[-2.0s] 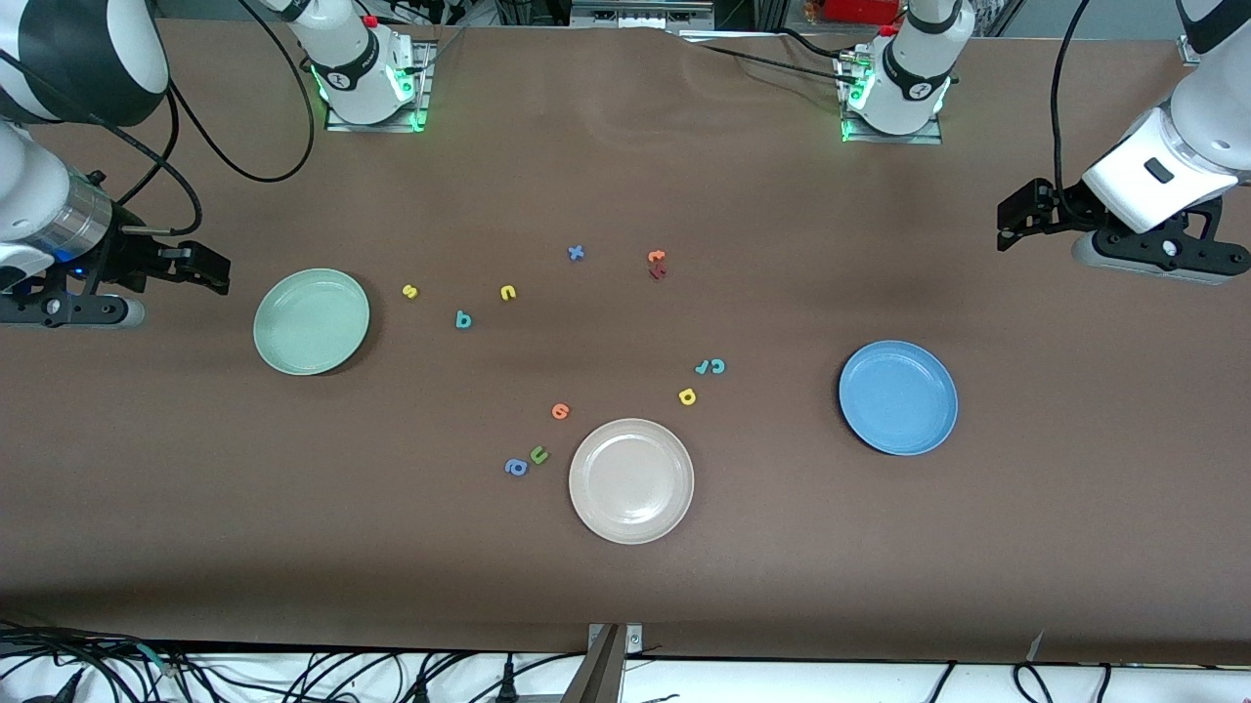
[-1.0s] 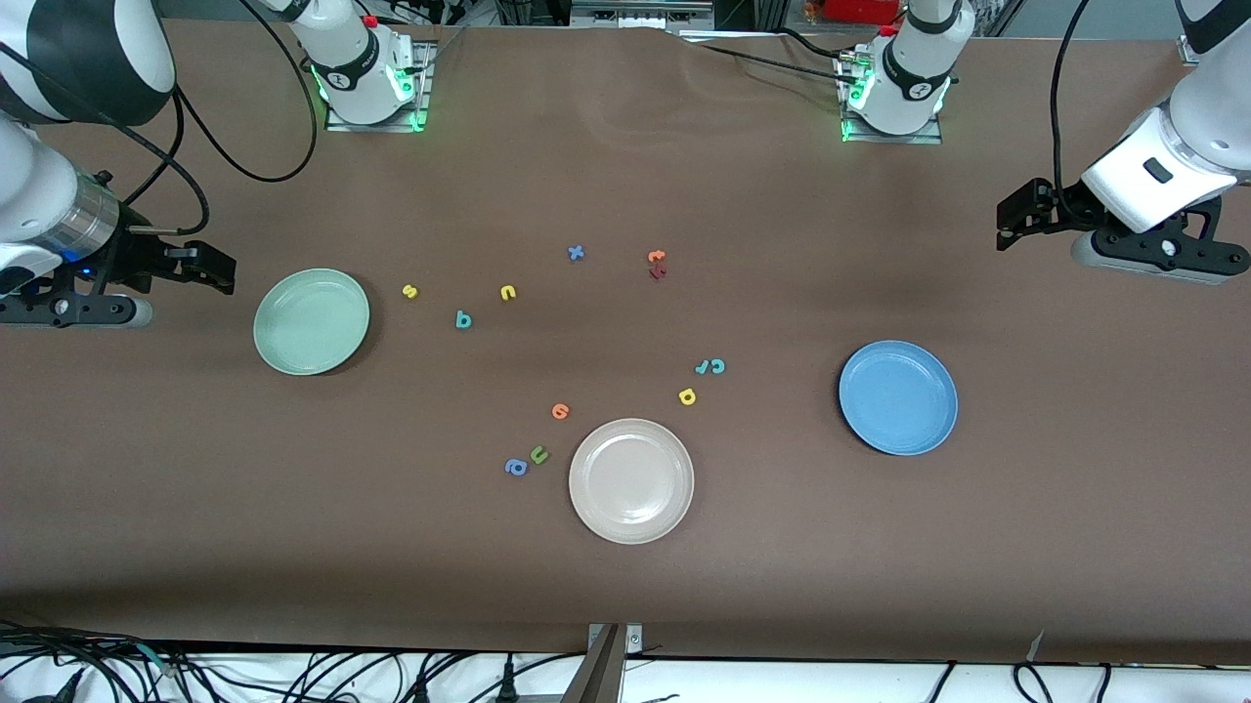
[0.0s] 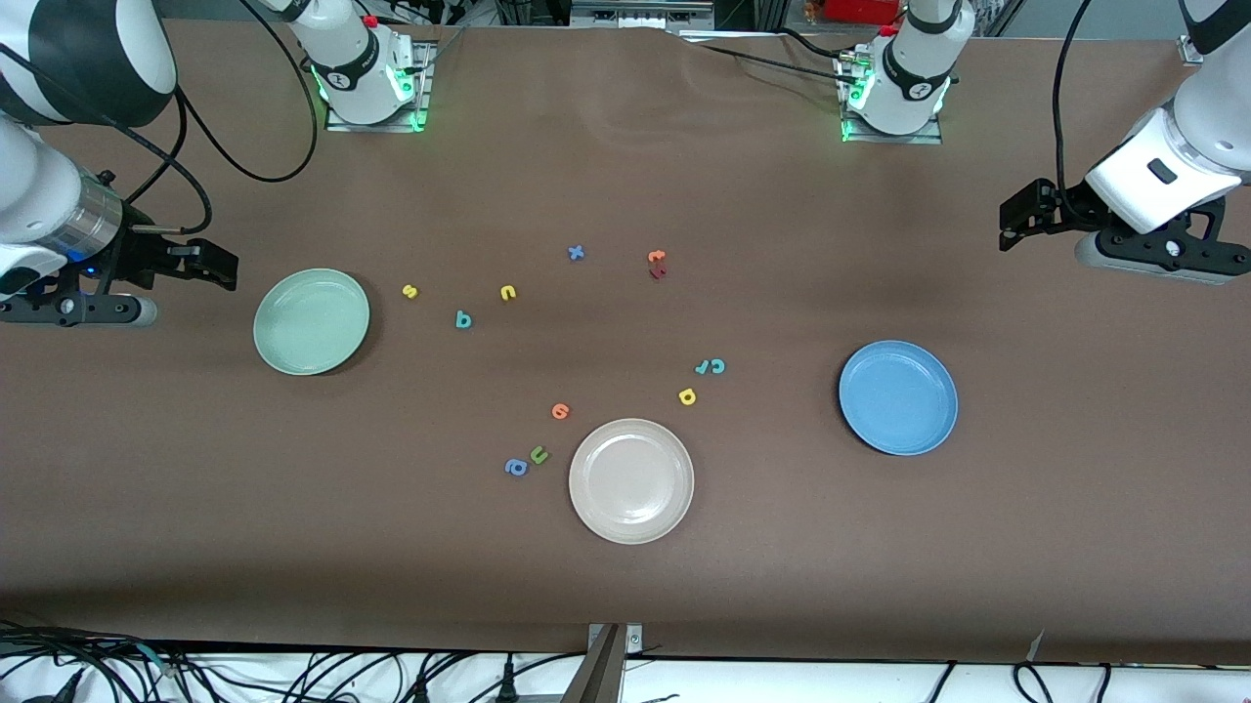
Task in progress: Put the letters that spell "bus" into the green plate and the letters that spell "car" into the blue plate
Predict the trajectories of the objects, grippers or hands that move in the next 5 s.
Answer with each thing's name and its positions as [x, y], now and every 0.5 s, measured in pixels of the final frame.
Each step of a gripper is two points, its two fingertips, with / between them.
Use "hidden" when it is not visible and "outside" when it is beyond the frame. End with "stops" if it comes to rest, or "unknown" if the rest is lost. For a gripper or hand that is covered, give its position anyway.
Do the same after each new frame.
robot's left gripper: [1004, 243]/[1082, 255] [1005, 243]/[1082, 255] [1003, 244]/[1081, 256] [1000, 246]/[1077, 258] [1000, 243]/[1077, 255] [1001, 242]/[1078, 254] [978, 244]/[1053, 258] [851, 293]/[911, 319] [791, 315]/[828, 362] [750, 341]/[766, 394] [721, 342]/[727, 389]
robot's right gripper: [156, 283]/[231, 284] [156, 283]/[231, 284] [156, 283]/[231, 284] [156, 283]/[231, 284] [156, 283]/[231, 284] [156, 282]/[231, 283] [157, 282]/[231, 283] [157, 282]/[232, 283] [160, 276]/[234, 277] [208, 282]/[279, 286] [236, 282]/[304, 288]

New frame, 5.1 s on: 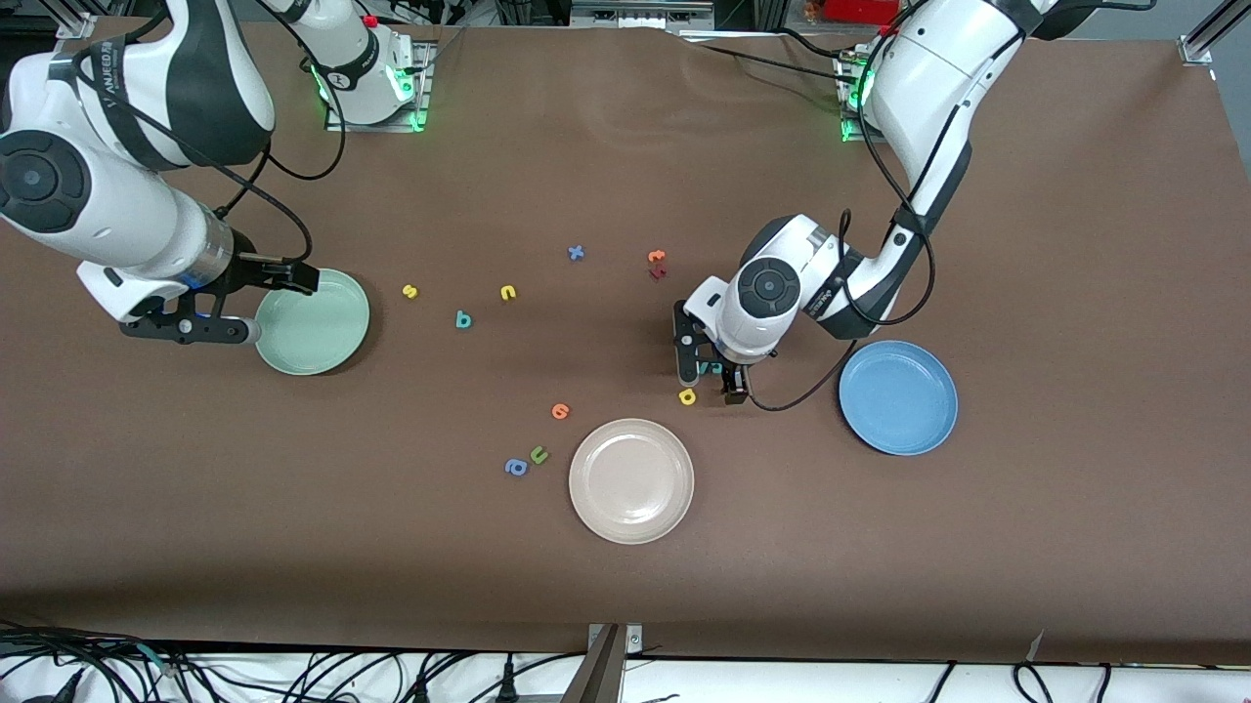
teal letter c: [717, 365] [717, 365] hidden hidden hidden hidden hidden hidden [876, 398] stops
robot's left gripper: [722, 343]/[728, 390] [723, 350]/[726, 391] [722, 357]/[723, 390] [715, 358]/[714, 381] [717, 365]/[716, 379] [781, 373]/[783, 388] [891, 396]/[894, 412] [868, 377]/[877, 419] [777, 347]/[806, 392] [709, 353]/[747, 387] [683, 348]/[714, 377]
robot's right gripper: [239, 283]/[307, 288] [250, 282]/[318, 286] [295, 279]/[359, 287] [348, 284]/[403, 293] [371, 286]/[420, 292] [388, 294]/[429, 298] [397, 293]/[425, 295] [398, 292]/[424, 294] [403, 294]/[416, 294] [391, 297]/[405, 298] [306, 304]/[322, 304]

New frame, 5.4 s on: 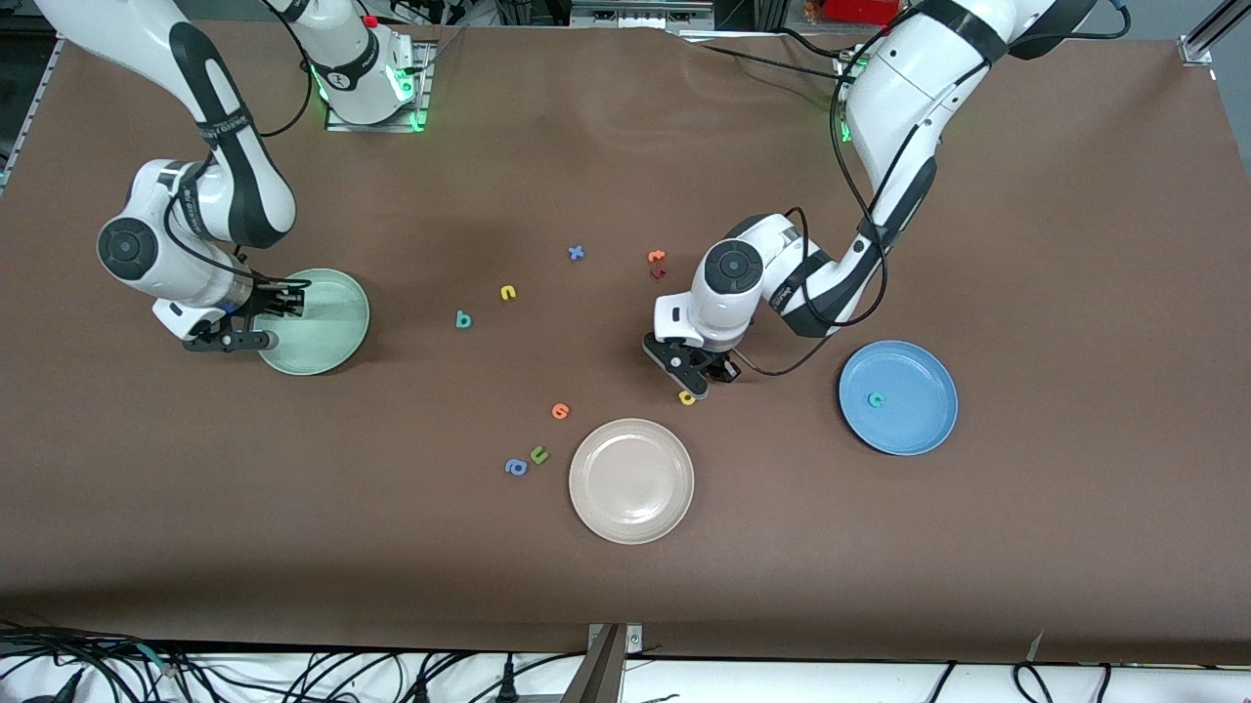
robot's left gripper: [695, 363]/[704, 371] [742, 366]/[749, 373] [857, 394]/[864, 402] [835, 376]/[862, 411] [737, 362]/[778, 399] [684, 377]/[724, 410] [676, 374]/[712, 406] [678, 386]/[699, 407] [703, 406]/[715, 417] [811, 406]/[824, 417] [869, 393]/[887, 412]
robot's right gripper: [284, 312]/[299, 311] [274, 319]/[313, 318] [348, 303]/[398, 311] [419, 311]/[466, 318] [443, 320]/[480, 326] [447, 315]/[477, 320] [452, 316]/[474, 319] [461, 321]/[483, 323] stops

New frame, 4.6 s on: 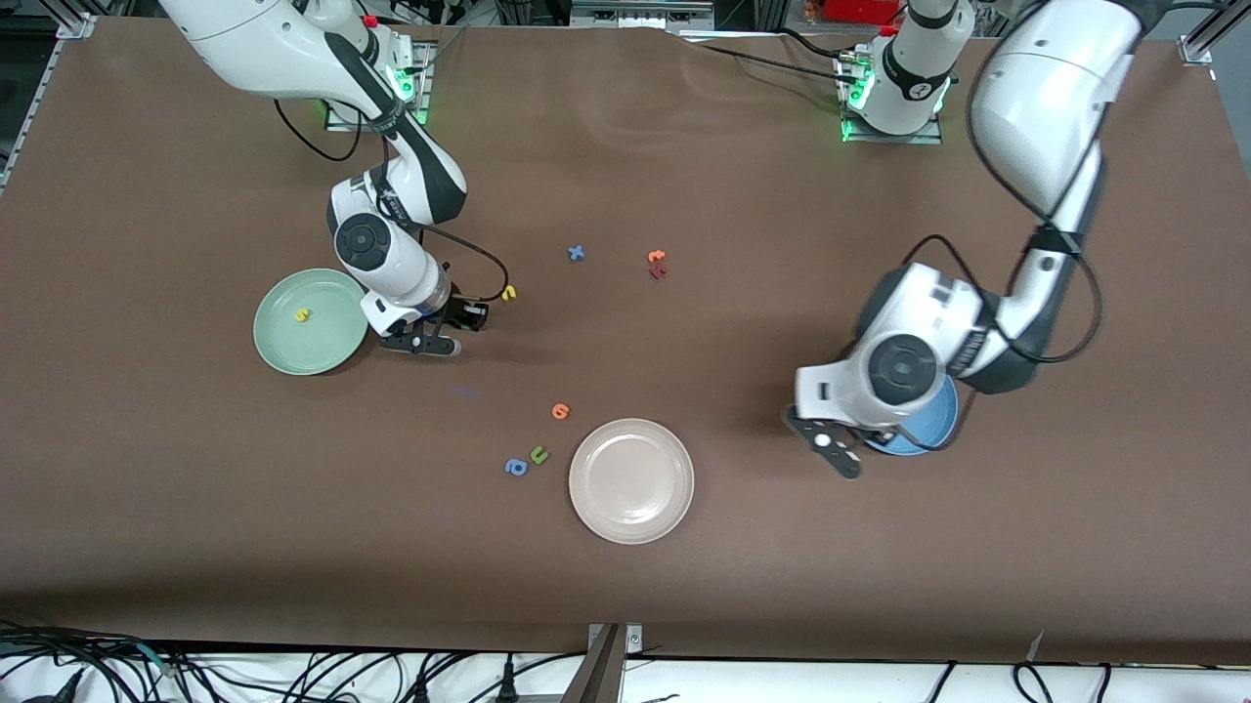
robot's left gripper: [837, 407]/[850, 419] [867, 390]/[891, 414] [886, 359]/[937, 399] [947, 304]/[1021, 326] [1022, 258]/[1102, 267] [1013, 236]/[1091, 245] [1020, 246]/[1098, 255] [1023, 248]/[1101, 256] [1018, 242]/[1095, 250] stops
robot's right gripper: [459, 324]/[476, 326] [457, 327]/[471, 329] [383, 318]/[398, 320] [310, 312]/[325, 312] [304, 315]/[341, 316] [402, 290]/[452, 302] [478, 287]/[525, 295] [485, 291]/[526, 287] [495, 291]/[526, 287] [497, 295]/[523, 291] [502, 296]/[517, 293]

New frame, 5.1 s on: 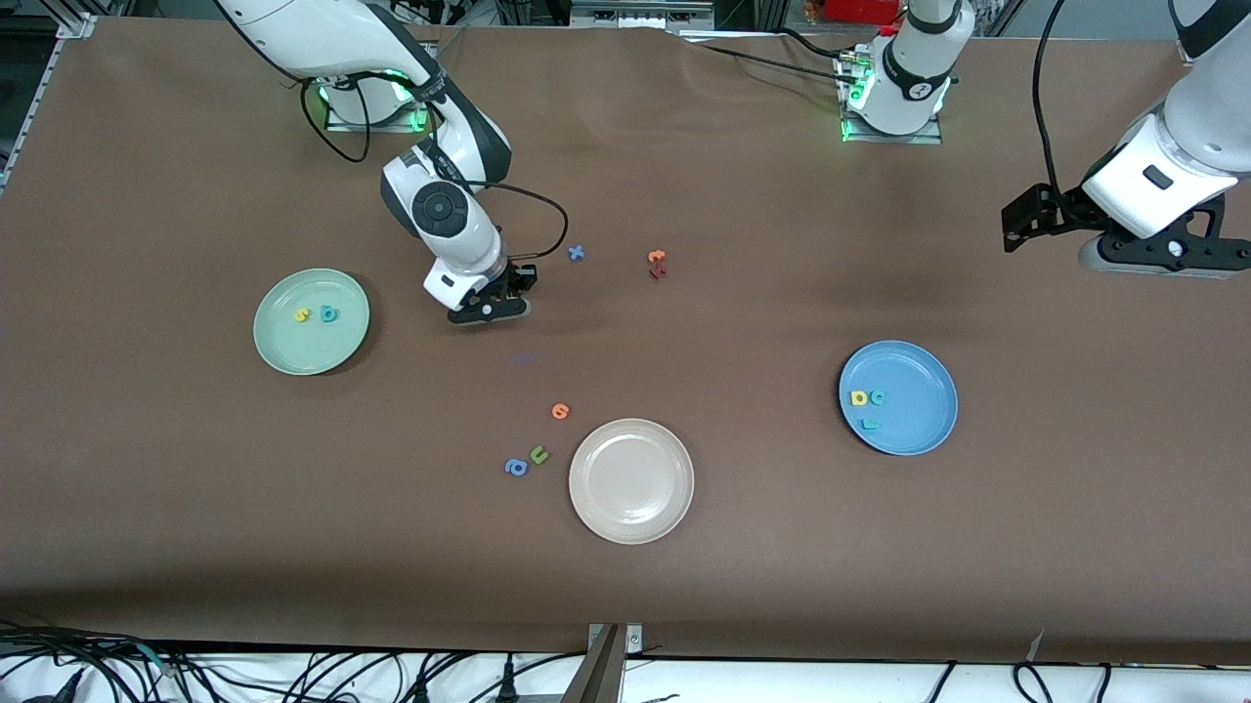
yellow letter u: [508, 293] hidden hidden hidden hidden [342, 301] stops
robot's right gripper: [502, 296]/[516, 294] [483, 301]/[497, 299] [377, 304]/[392, 304] [333, 299]/[348, 299] [315, 306]/[352, 307] [248, 305]/[309, 309] [184, 297]/[254, 305] [155, 280]/[226, 285] [179, 282]/[247, 285] stops

